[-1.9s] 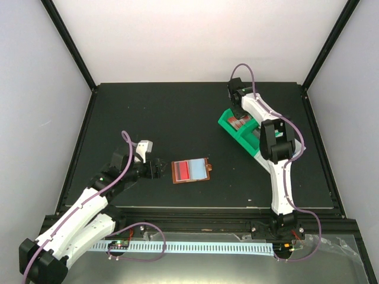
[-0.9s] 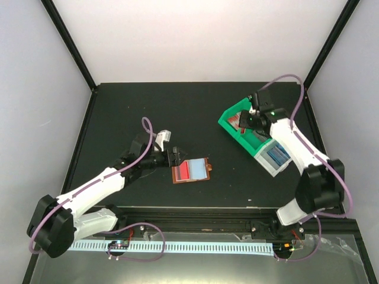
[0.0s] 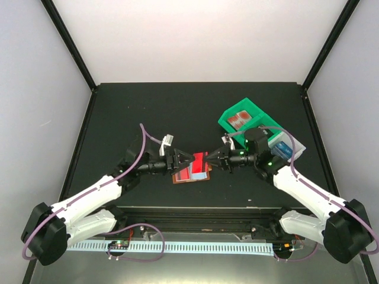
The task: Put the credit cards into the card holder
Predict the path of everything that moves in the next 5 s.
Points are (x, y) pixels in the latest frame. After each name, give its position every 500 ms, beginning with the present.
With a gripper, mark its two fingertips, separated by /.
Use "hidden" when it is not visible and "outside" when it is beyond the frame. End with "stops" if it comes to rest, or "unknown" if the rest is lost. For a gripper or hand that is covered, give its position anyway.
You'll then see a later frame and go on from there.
red credit card: (200, 162) (196, 166) (195, 165) (179, 170) (181, 171) (182, 171) (184, 170) stops
left gripper: (195, 157)/(194, 160) (194, 163)/(193, 166) (193, 164)/(192, 167) (178, 170)/(177, 173) (182, 171)/(180, 174) (184, 171)/(183, 173) (185, 169)/(184, 172) (186, 169)/(185, 171) (186, 169)/(185, 172) (188, 169)/(187, 172) (190, 170)/(189, 172)
right gripper: (205, 158)/(206, 161) (201, 161)/(202, 165) (199, 159)/(205, 167) (205, 163)/(205, 168) (198, 170)/(200, 177) (196, 172)/(199, 179) stops

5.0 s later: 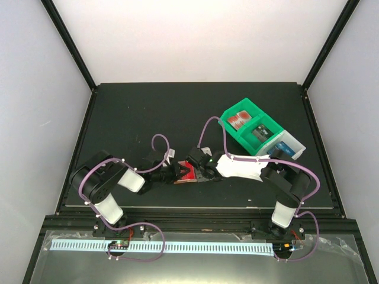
brown leather card holder: (191, 170) (192, 173) (186, 175) (185, 175) stops
left gripper: (191, 170)/(189, 172) (194, 171)/(193, 173) (191, 171)/(191, 174) (188, 174)/(188, 176) (186, 176)/(185, 179) (185, 175)/(185, 178) (185, 175)/(184, 178) (183, 175)/(182, 179) (182, 175)/(182, 179) (181, 174)/(180, 179) (180, 172)/(179, 179)
right gripper: (196, 172)/(198, 180) (199, 173)/(201, 181) (199, 172)/(201, 179) (195, 176)/(198, 184) (193, 179)/(196, 188) (193, 178)/(196, 187) (194, 178)/(197, 185) (194, 177)/(197, 185) (191, 177)/(194, 185) (186, 176)/(189, 185) (181, 176)/(185, 185)

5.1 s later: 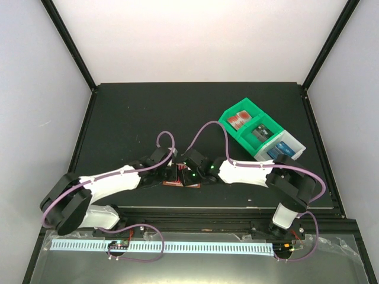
blue credit card: (280, 153) (280, 153) (280, 153) (280, 153) (280, 153) (273, 155) (259, 160) (252, 163) (252, 163) (251, 163) (245, 160)
green and white compartment bin: (261, 137) (261, 137) (261, 137) (261, 137) (261, 137) (254, 138) (238, 144) (230, 147) (230, 147) (229, 147) (224, 143)
left gripper: (179, 172)/(178, 179) (167, 164)/(166, 173) (165, 159)/(162, 171) (177, 166)/(170, 178) (180, 167)/(173, 177) (180, 167)/(174, 176) (180, 166)/(174, 175) (186, 161)/(181, 170) (205, 158)/(201, 166) (220, 156)/(216, 163) (219, 152)/(216, 159)
right gripper: (180, 176)/(184, 185) (172, 175)/(178, 182) (183, 164)/(187, 172) (220, 138)/(221, 149) (225, 132)/(225, 143) (220, 135)/(222, 146) (209, 143)/(213, 153) (218, 143)/(222, 153) (234, 151)/(237, 160) (240, 158)/(242, 166) (232, 152)/(235, 160)

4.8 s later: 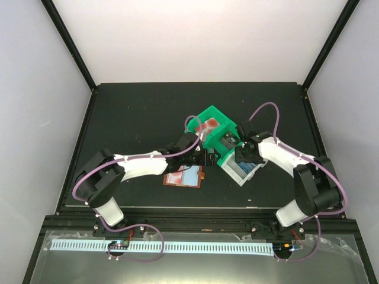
blue credit card: (248, 162) (238, 156) (238, 156) (238, 156) (239, 155) (240, 155) (241, 154) (243, 153) stops
green and white compartment bin: (227, 145) (219, 138) (219, 138) (219, 138) (219, 138) (220, 137) (221, 137) (223, 135) stops
left gripper: (221, 154)/(217, 160) (216, 147)/(213, 156) (213, 147)/(210, 156) (213, 144)/(210, 153) (213, 145)/(210, 154) (213, 146)/(211, 155) (212, 146)/(210, 155) (211, 146)/(210, 155) (210, 146)/(209, 155) stops
right gripper: (236, 155)/(238, 163) (225, 146)/(228, 153) (230, 148)/(233, 156) (231, 150)/(235, 157) (233, 150)/(237, 155) (235, 150)/(240, 153) (236, 150)/(241, 152) stops

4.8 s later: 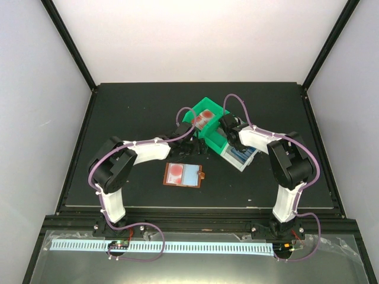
blue credit card: (244, 151) (243, 151) (243, 150) (232, 154) (214, 161) (195, 167) (188, 172) (185, 171) stops
left gripper: (208, 146)/(207, 154) (208, 143)/(206, 151) (208, 141)/(206, 148) (200, 147)/(198, 154) (187, 157)/(185, 164) (174, 168)/(173, 175) (168, 172)/(166, 180) stops
right gripper: (236, 149)/(242, 151) (238, 148)/(243, 150) (240, 147)/(245, 149) (232, 151)/(235, 153) (213, 159)/(216, 161) (195, 166)/(197, 169) (188, 171)/(189, 174) (183, 170)/(185, 173) stops

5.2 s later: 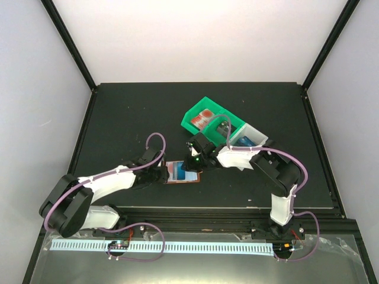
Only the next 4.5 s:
blue credit card: (182, 170) (180, 171) (177, 172) (175, 177) stops
left gripper: (169, 173)/(168, 180) (170, 174)/(168, 180) (170, 174)/(168, 180) (171, 175)/(168, 180) (171, 174)/(168, 180) (175, 171)/(171, 178) (183, 166)/(176, 175) (188, 160)/(183, 167) (193, 153)/(189, 160) (193, 153)/(189, 160)
right gripper: (181, 167)/(184, 170) (179, 168)/(182, 172) (177, 169)/(179, 173) (176, 174)/(179, 177) (179, 168)/(182, 174) (203, 151)/(207, 158) (241, 140)/(247, 142) (242, 143)/(248, 144) (243, 146)/(249, 145) (244, 147)/(250, 146)

